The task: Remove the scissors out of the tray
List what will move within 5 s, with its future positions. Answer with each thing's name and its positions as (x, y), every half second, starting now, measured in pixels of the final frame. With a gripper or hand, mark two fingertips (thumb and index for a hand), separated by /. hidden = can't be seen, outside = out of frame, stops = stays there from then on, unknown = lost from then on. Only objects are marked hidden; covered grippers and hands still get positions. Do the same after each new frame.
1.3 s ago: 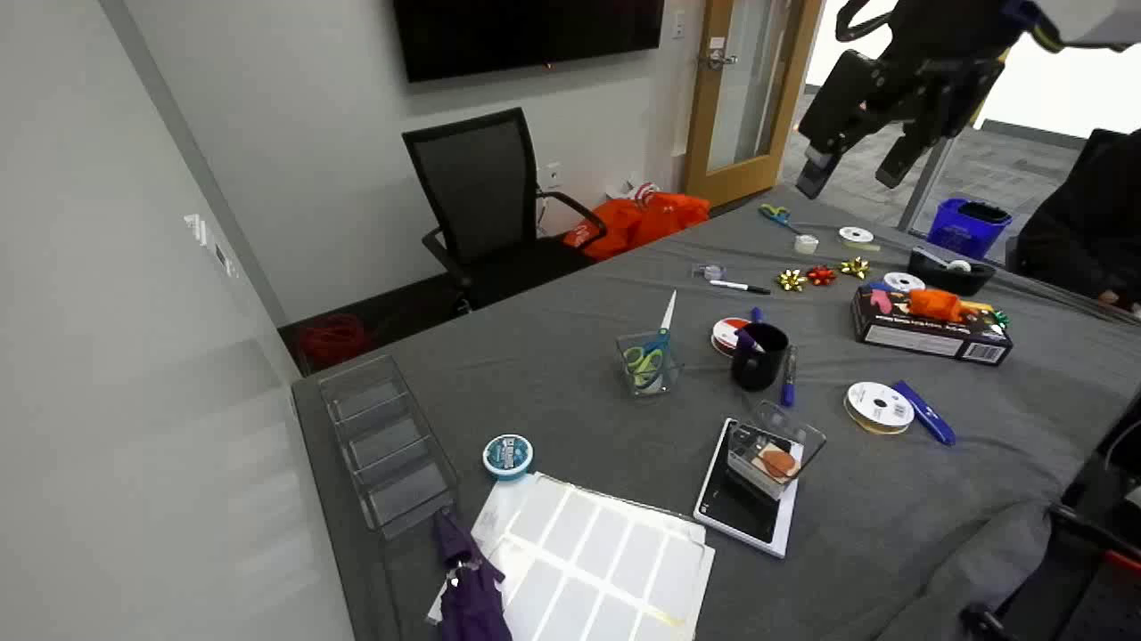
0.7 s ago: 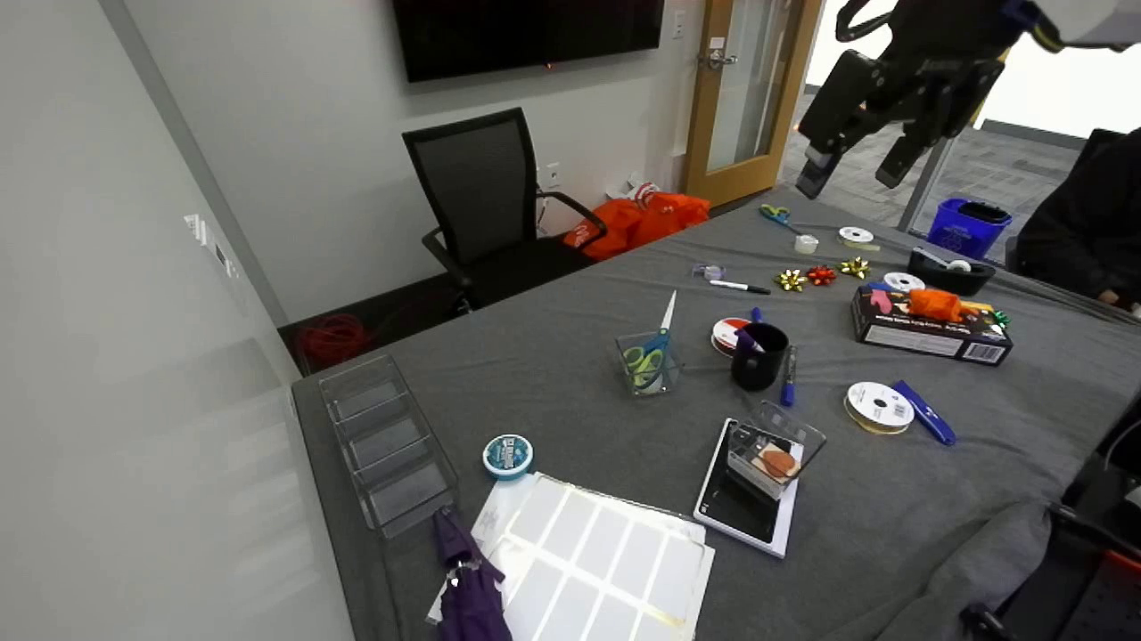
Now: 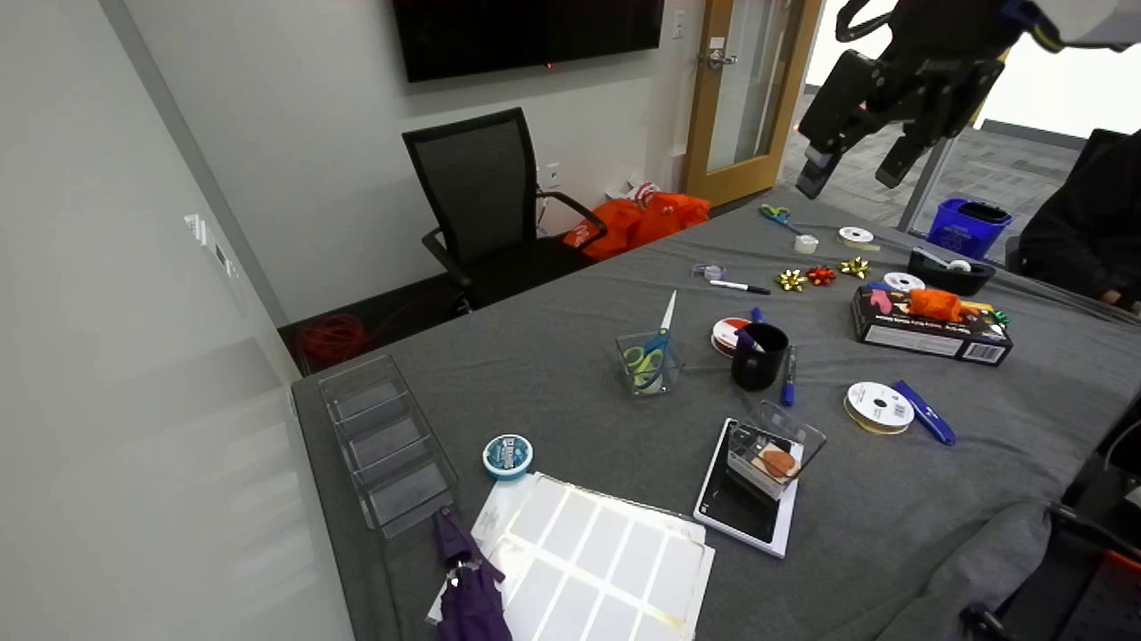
human hand: outside outside (1134, 203)/(1139, 219) (1089, 216)/(1095, 235) (1032, 230)/(1042, 248) (1027, 233)/(1042, 249) (1086, 178)/(1101, 194) (1108, 155)/(1117, 170) (1078, 189)/(1081, 205) (1051, 222)/(1049, 240) (1046, 239)/(1042, 254)
gripper: (881, 182)/(810, 193) (881, 182)/(810, 193) (881, 182)/(810, 193) (879, 197)/(794, 195) (809, 232)/(725, 213) (779, 257)/(700, 252) (755, 225)/(683, 231) (753, 226)/(681, 232) (727, 250)/(664, 247) (686, 285)/(632, 275) (686, 314)/(642, 304)

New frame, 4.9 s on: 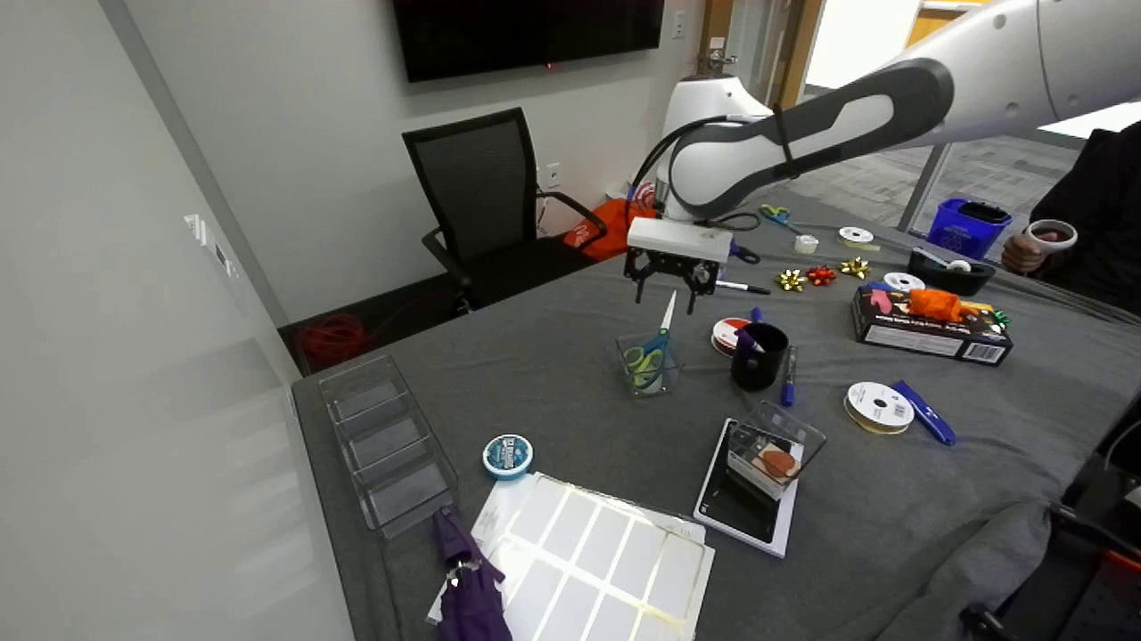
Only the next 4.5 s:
green and blue scissors: (651, 347) (651, 347) (650, 347) (649, 347) (648, 347) (644, 340) (639, 328) (661, 324) (700, 363) (701, 407)
human hand: (1047, 237)/(1043, 253) (1043, 250)/(1038, 265) (1043, 257)/(1037, 272) (1048, 255)/(1041, 271) (1052, 253)/(1045, 269) (1072, 229)/(1069, 244) (1099, 198)/(1103, 212) (1132, 222)/(1134, 237) (1137, 242)/(1139, 256) (1137, 237)/(1139, 253)
gripper: (688, 311)/(641, 301) (669, 321)/(647, 315) (677, 329)/(644, 319) (682, 330)/(651, 321) (673, 328)/(660, 325) (669, 326)/(661, 324) (663, 307)/(655, 305) (677, 291)/(667, 290) (717, 333)/(707, 333) (743, 361)/(712, 360)

